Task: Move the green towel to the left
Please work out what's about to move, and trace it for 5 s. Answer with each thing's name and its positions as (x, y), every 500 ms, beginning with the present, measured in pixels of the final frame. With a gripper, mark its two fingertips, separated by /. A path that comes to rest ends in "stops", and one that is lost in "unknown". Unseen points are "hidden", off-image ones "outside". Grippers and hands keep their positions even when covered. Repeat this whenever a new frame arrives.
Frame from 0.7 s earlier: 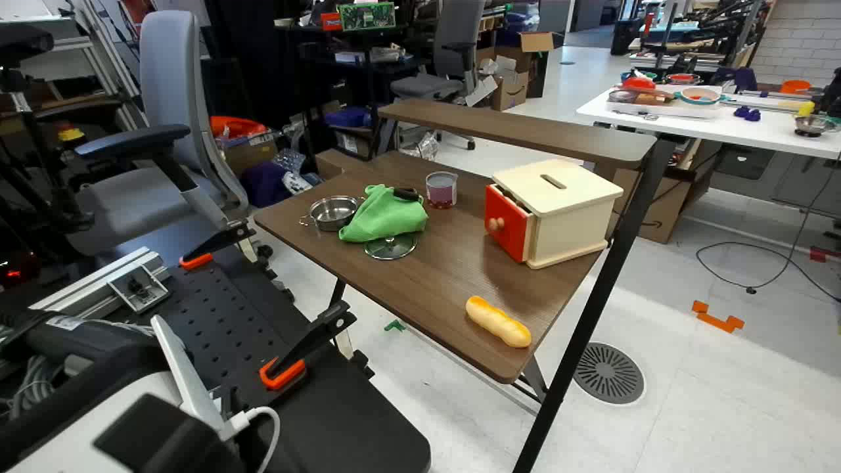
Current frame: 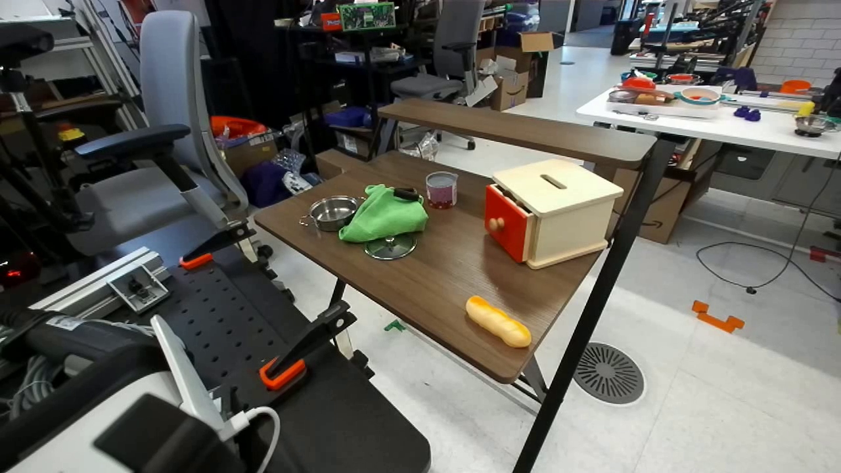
gripper: outside (255, 76)/(226, 70) (304, 147)/(278, 137) (311, 147)/(285, 137) (336, 171)/(319, 157) (366, 193)/(353, 177) (387, 201)/(377, 184) (403, 207)/(394, 188) (386, 219)/(378, 201) (383, 233)/(376, 215) (393, 226)/(387, 209)

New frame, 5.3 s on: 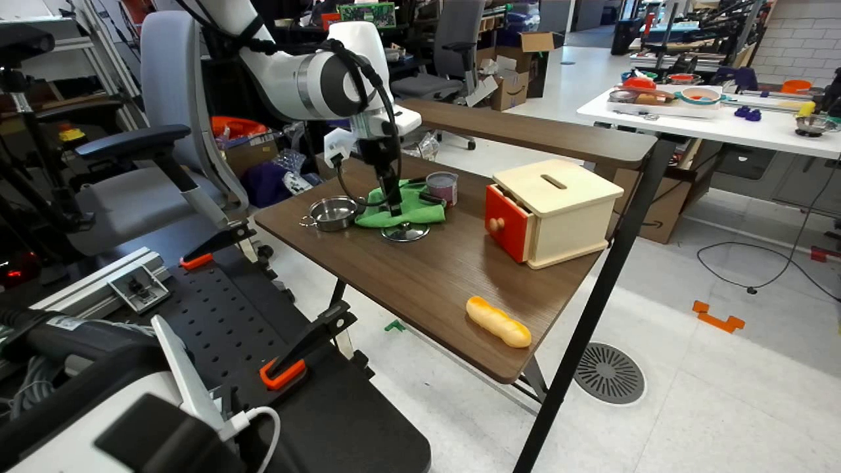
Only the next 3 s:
green towel: (401, 205) (400, 204) (400, 203) (399, 202) (398, 200) (389, 196) (378, 191)
gripper: (398, 217)/(391, 200) (406, 203)/(398, 186) (399, 211)/(391, 194) (400, 199)/(392, 182) (391, 199)/(381, 184) (385, 199)/(376, 185) (359, 192)/(348, 179)

